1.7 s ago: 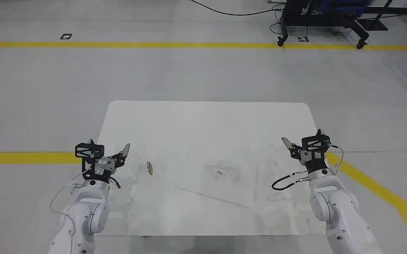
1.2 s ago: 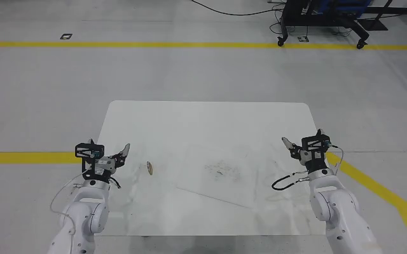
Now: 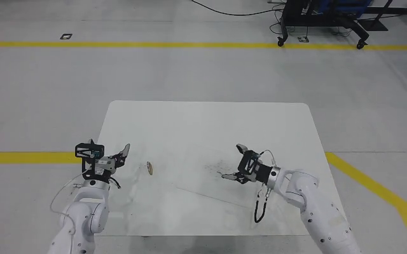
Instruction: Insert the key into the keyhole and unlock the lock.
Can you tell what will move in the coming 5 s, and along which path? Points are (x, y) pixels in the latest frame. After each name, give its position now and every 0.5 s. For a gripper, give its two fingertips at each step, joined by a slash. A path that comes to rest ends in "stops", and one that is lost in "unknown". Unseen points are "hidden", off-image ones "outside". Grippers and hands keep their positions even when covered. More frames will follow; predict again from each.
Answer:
small silver key: (220, 173) (220, 173) (220, 173) (220, 173) (218, 174) (215, 175) (209, 172) (201, 166) (202, 154) (199, 155) (196, 152)
robot's left gripper: (92, 141)/(133, 145) (92, 141)/(133, 145) (92, 141)/(133, 145) (92, 141)/(133, 145) (92, 141)/(133, 145) (99, 140)/(138, 146) (172, 131)/(167, 145) (176, 135)/(161, 137) (190, 148)/(188, 156) (198, 156)/(198, 160) (198, 157)/(198, 157)
robot's right gripper: (222, 178)/(239, 145) (217, 189)/(226, 160) (219, 172)/(219, 172) (218, 169)/(218, 168) (224, 172)/(224, 172) (222, 175)/(222, 175) (199, 169)/(199, 169) (203, 163)/(203, 163) (204, 151)/(204, 151) (200, 151)/(200, 151) (199, 154)/(199, 153)

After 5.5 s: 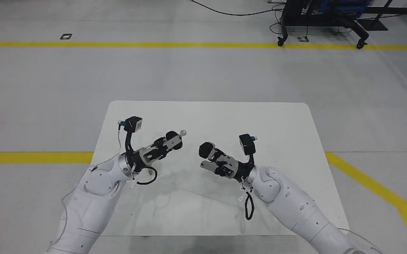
small silver key: (181, 135) (185, 143) (202, 169) (208, 174) (208, 174) (208, 173) (234, 155) (242, 149) (245, 148) stops
robot's left gripper: (181, 137)/(181, 138) (185, 139)/(185, 140) (203, 174)/(203, 175) (207, 177)/(207, 177) (207, 176)/(207, 177) (207, 175)/(207, 176) (198, 159)/(207, 187) (168, 148)/(188, 175) (125, 172)/(159, 182) (135, 166)/(159, 172) (143, 165)/(159, 168)
robot's right gripper: (203, 165)/(201, 146) (199, 171)/(203, 144) (216, 189)/(216, 161) (209, 179)/(209, 169) (207, 176)/(207, 173) (208, 174)/(208, 173) (231, 156)/(231, 156) (248, 148)/(248, 148) stops

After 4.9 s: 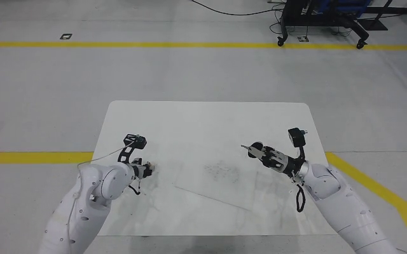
small silver key: (246, 147) (246, 147) (246, 147) (246, 147) (245, 147) (237, 144) (220, 135) (203, 142) (208, 142) (222, 142) (220, 151)
brass padlock: (149, 168) (151, 167) (149, 166) (155, 157) (172, 143) (190, 145) (203, 151) (200, 156) (193, 149) (200, 138) (201, 140)
robot's left gripper: (141, 165)/(158, 168) (151, 166)/(151, 166) (148, 166)/(149, 166) (148, 162)/(149, 162) (172, 143)/(172, 143) (188, 138)/(188, 138) (201, 149)/(201, 149) (200, 147)/(200, 147) (197, 142)/(197, 142) (205, 129)/(205, 129) (207, 139)/(207, 139)
robot's right gripper: (248, 148)/(248, 148) (248, 148)/(248, 148) (248, 148)/(248, 148) (248, 148)/(248, 148) (248, 148)/(248, 148) (239, 142)/(239, 142) (222, 134)/(221, 134) (204, 145)/(204, 145) (208, 143)/(208, 142) (227, 143)/(227, 143) (217, 157)/(217, 157)

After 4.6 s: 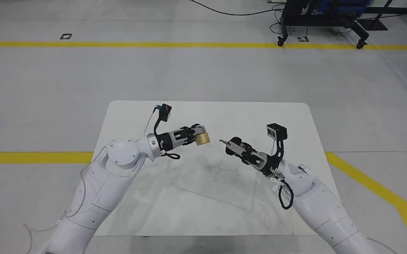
small silver key: (225, 142) (219, 153) (214, 163) (209, 168) (209, 165) (210, 163) (209, 163) (209, 162) (209, 162) (207, 162) hidden
brass padlock: (202, 136) (201, 141) (201, 147) (202, 150) (204, 152) stops
robot's left gripper: (205, 129)/(205, 129) (206, 140)/(206, 140) (206, 141)/(206, 141) (204, 146)/(204, 146) (208, 149)/(208, 149) (209, 150)/(209, 150) stops
robot's right gripper: (227, 143)/(227, 143) (217, 161)/(217, 161) (212, 166)/(213, 166) (212, 169)/(212, 168) (213, 166)/(213, 166) (211, 165)/(211, 165) (210, 163)/(210, 163) (211, 161)/(211, 161) (209, 161)/(209, 161) stops

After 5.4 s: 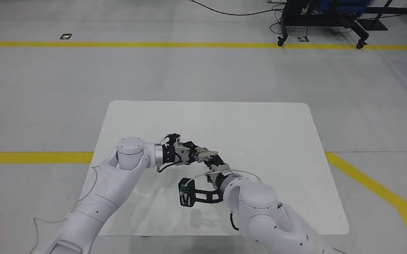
small silver key: hidden (209, 158) hidden hidden (207, 152) (207, 149) (206, 149) (210, 149) (215, 149) (219, 155) (220, 178)
brass padlock: (204, 154) (205, 151) (206, 151) (206, 148) (205, 142) (203, 140) (203, 140) (205, 142) (207, 143) (209, 150) (213, 174)
robot's left gripper: (208, 151)/(208, 151) (207, 145)/(207, 145) (212, 149)/(212, 149) (211, 145)/(211, 144) (209, 136)/(209, 136) (208, 135)/(208, 134) (208, 135)/(208, 134) (209, 136)/(209, 136) (208, 135)/(208, 135) (208, 139)/(208, 139) (213, 169)/(213, 169)
robot's right gripper: (207, 174)/(206, 149) (203, 179)/(203, 178) (202, 164)/(202, 164) (203, 166)/(203, 165) (207, 166)/(223, 136) (203, 157)/(211, 144) (205, 150)/(208, 146) (209, 145)/(209, 144) (217, 143)/(217, 143) (244, 148)/(261, 127) (259, 151)/(283, 124)

